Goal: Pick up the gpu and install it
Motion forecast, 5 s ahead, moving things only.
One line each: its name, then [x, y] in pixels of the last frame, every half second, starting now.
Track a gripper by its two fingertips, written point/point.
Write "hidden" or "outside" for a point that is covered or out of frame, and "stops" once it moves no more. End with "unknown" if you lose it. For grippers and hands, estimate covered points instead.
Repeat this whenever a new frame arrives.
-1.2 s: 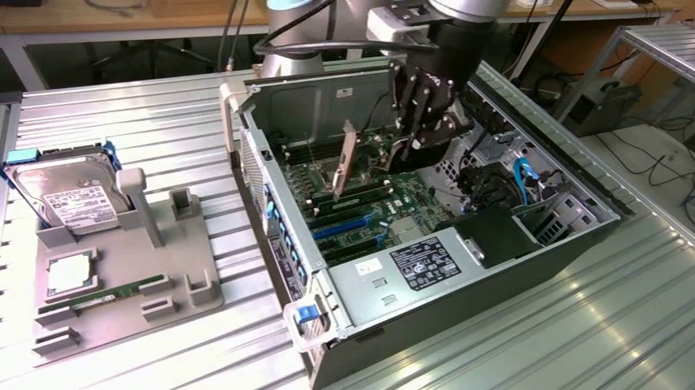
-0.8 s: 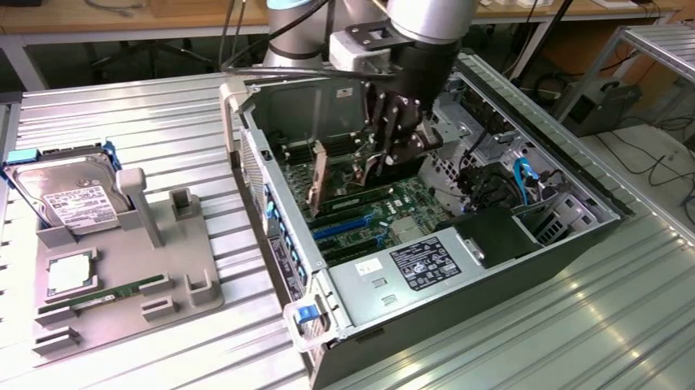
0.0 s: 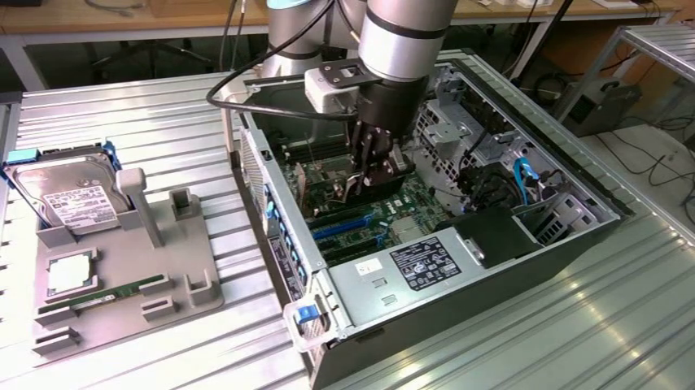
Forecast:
graphics card with metal bracket: [354, 190] [352, 191] [351, 192] [349, 193] [348, 195] [346, 197] stops
gripper: [358, 183]/[363, 191] [358, 183]/[363, 191] [357, 183]/[363, 192] [356, 186]/[361, 195] [354, 189]/[359, 198] [353, 192]/[358, 201] stops

